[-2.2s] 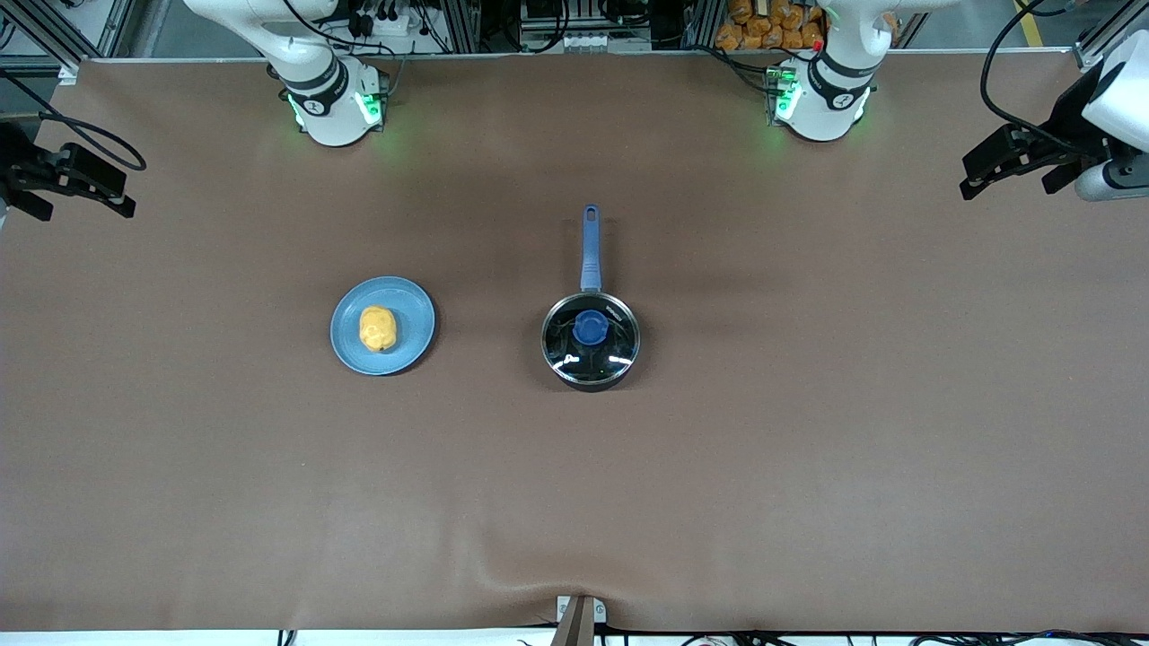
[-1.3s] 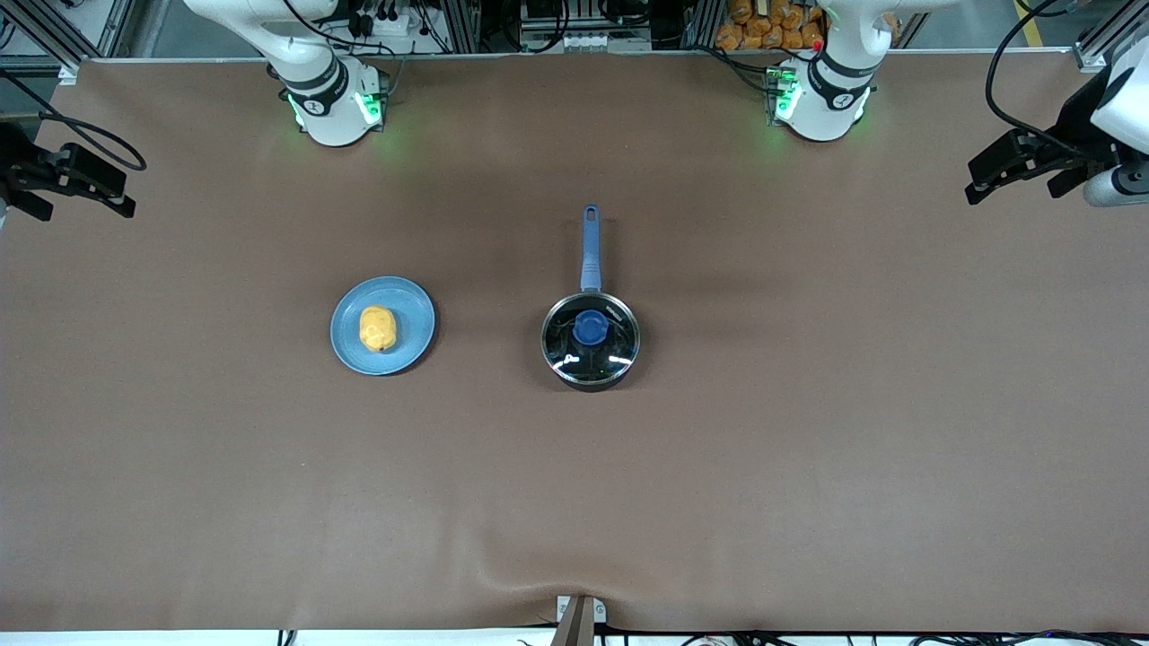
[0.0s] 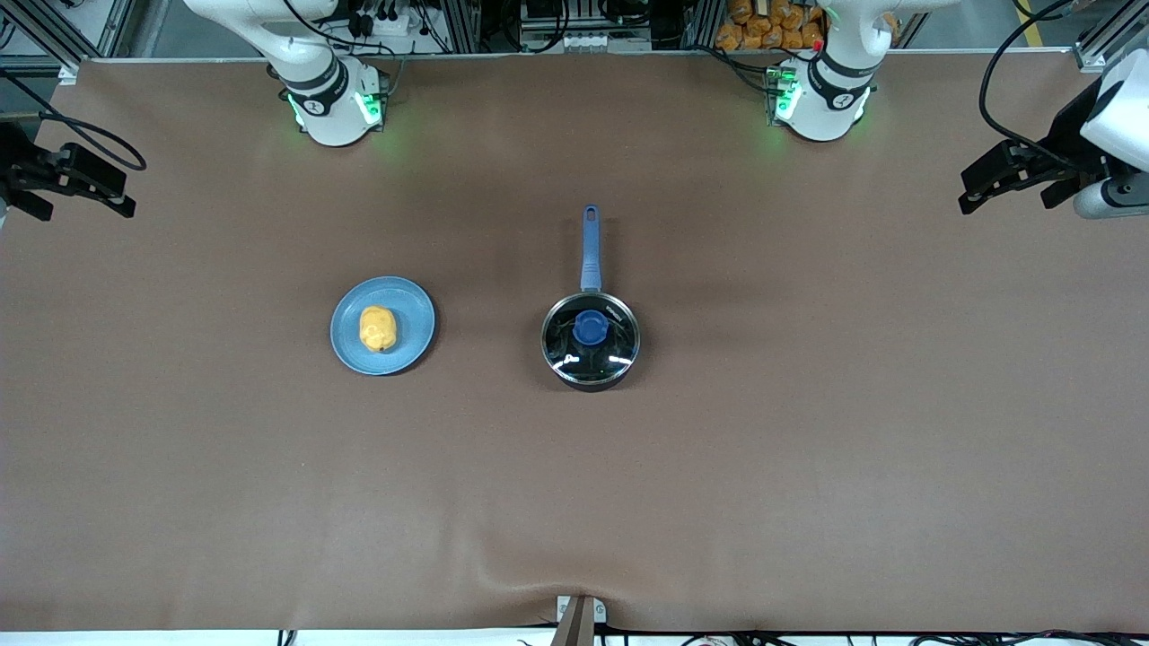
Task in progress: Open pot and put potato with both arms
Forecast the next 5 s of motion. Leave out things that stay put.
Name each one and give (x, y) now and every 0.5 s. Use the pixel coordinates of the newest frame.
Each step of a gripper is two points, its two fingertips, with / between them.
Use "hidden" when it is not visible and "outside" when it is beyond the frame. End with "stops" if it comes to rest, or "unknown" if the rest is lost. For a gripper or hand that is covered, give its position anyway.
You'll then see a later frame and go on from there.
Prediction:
robot's left gripper: (965, 208)/(1040, 202) (964, 210)/(1039, 204) (952, 219)/(1027, 214) (816, 283)/(883, 280) (687, 290)/(750, 284) (592, 297)/(650, 293) (557, 307)/(610, 312) (572, 314)/(622, 330) (572, 315)/(621, 331) (564, 318)/(612, 333) (565, 319)/(608, 332)

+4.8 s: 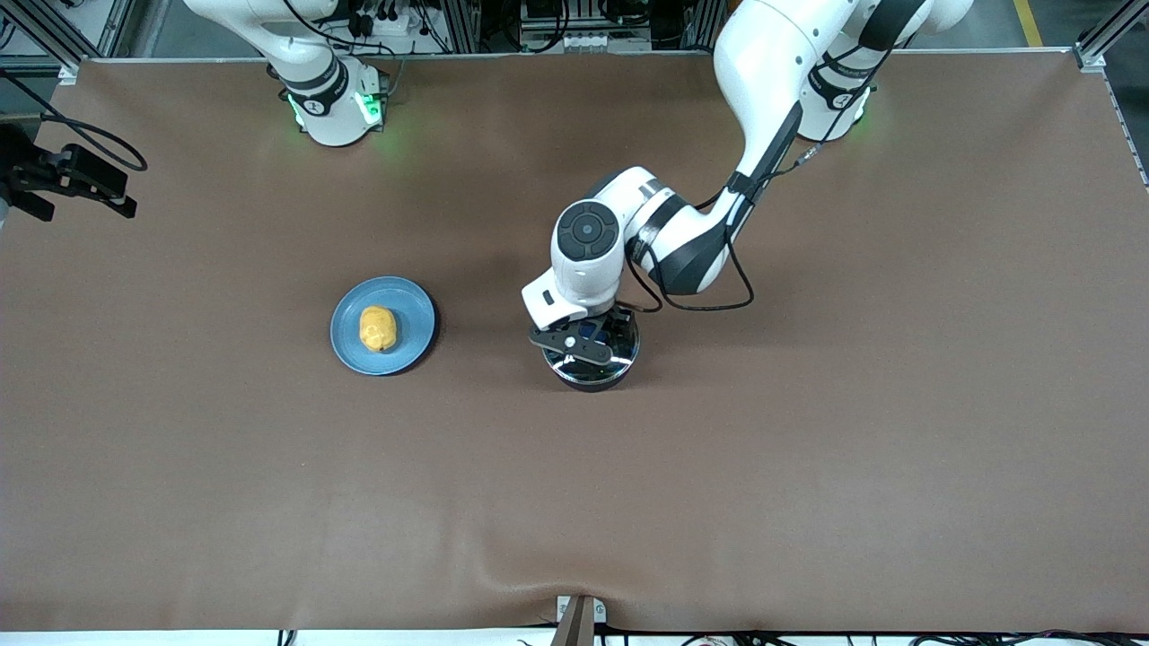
glass lid with blue knob: (591, 337) (589, 337) (589, 336) (664, 355) (787, 384) (846, 406) (844, 413) (837, 408) stops
robot's left gripper: (562, 317)/(610, 332) (572, 324)/(603, 332) (571, 322)/(603, 329) (635, 333)/(672, 338) (792, 380)/(831, 382) (834, 403)/(871, 403) (830, 407)/(862, 406) (826, 403)/(857, 402) (827, 400)/(864, 398) (853, 424)/(907, 420) (924, 380)/(991, 376)
robot's right gripper: (55, 214)/(131, 211) (55, 214)/(131, 211) (55, 214)/(131, 211) (83, 233)/(156, 228) (111, 248)/(181, 241) (171, 283)/(234, 273) (244, 306)/(301, 294) (289, 316)/(341, 303) (320, 324)/(369, 310) (334, 334)/(380, 321) (350, 335)/(395, 321)

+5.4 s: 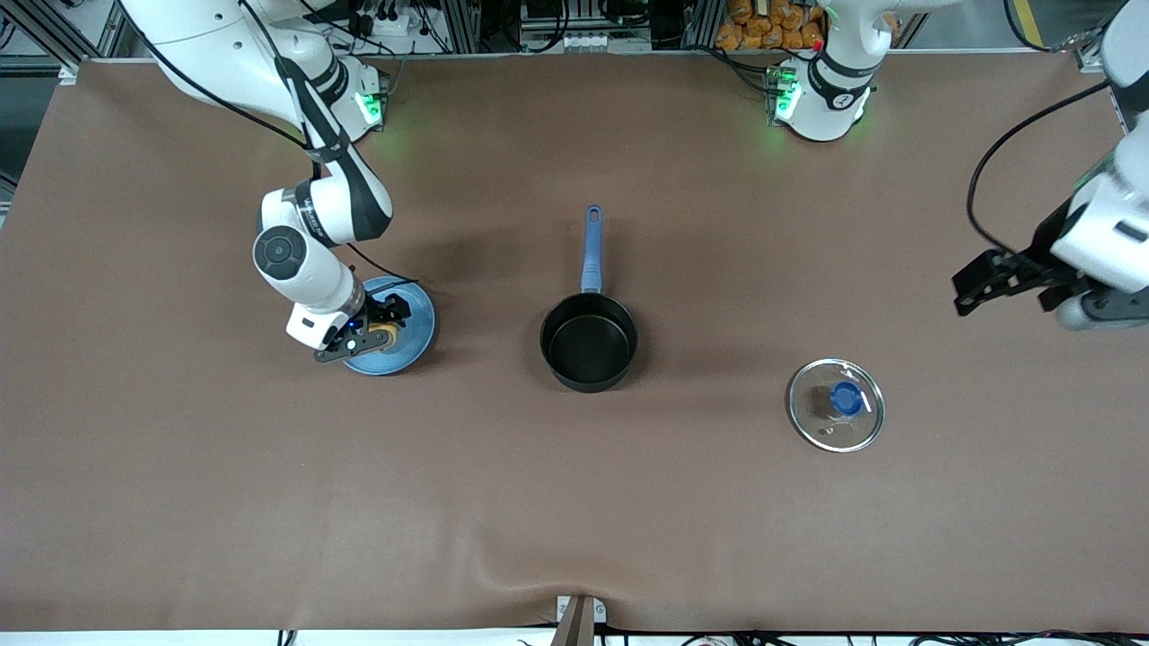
yellow potato: (379, 330) (380, 333) (412, 346) (472, 352) (560, 349) (583, 343) stops
robot's left gripper: (962, 310)/(1039, 304) (978, 284)/(1057, 278) (979, 255)/(1060, 248) (948, 210)/(1025, 206) (935, 187)/(1008, 181) (939, 197)/(1011, 190) (947, 199)/(1021, 191) stops
robot's right gripper: (355, 337)/(398, 323) (363, 336)/(395, 326) (392, 345)/(427, 339) (452, 347)/(489, 343) (541, 343)/(577, 341) (564, 337)/(599, 335) (573, 345)/(607, 344) (574, 342)/(607, 341) (568, 342)/(613, 341) (567, 345)/(614, 345) (557, 338)/(606, 338)

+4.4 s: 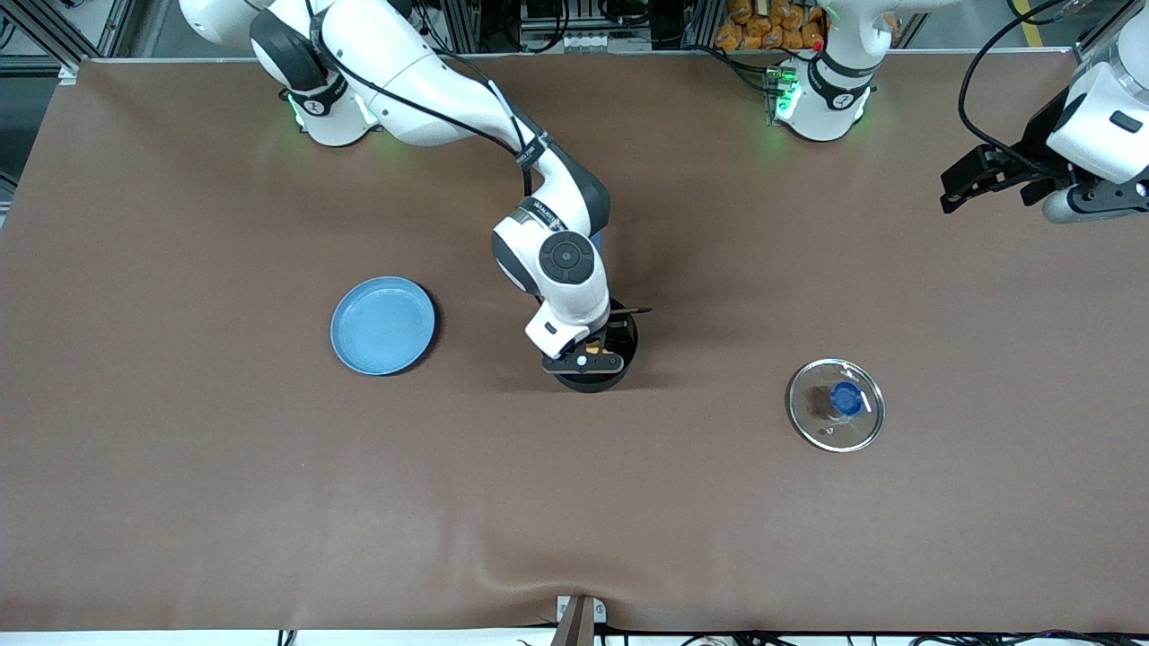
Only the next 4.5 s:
robot's left gripper: (947, 207)/(1020, 199) (946, 208)/(1020, 200) (946, 208)/(1020, 201) (942, 207)/(1016, 200) (938, 208)/(1011, 201) (929, 212)/(1001, 206) (915, 213)/(988, 208) (919, 214)/(991, 209) stops
robot's right gripper: (567, 345)/(615, 344) (559, 338)/(608, 338) (526, 348)/(580, 353) (428, 376)/(486, 392) (337, 382)/(391, 406) (209, 370)/(270, 381) (120, 302)/(194, 305) (91, 217)/(168, 216) stops

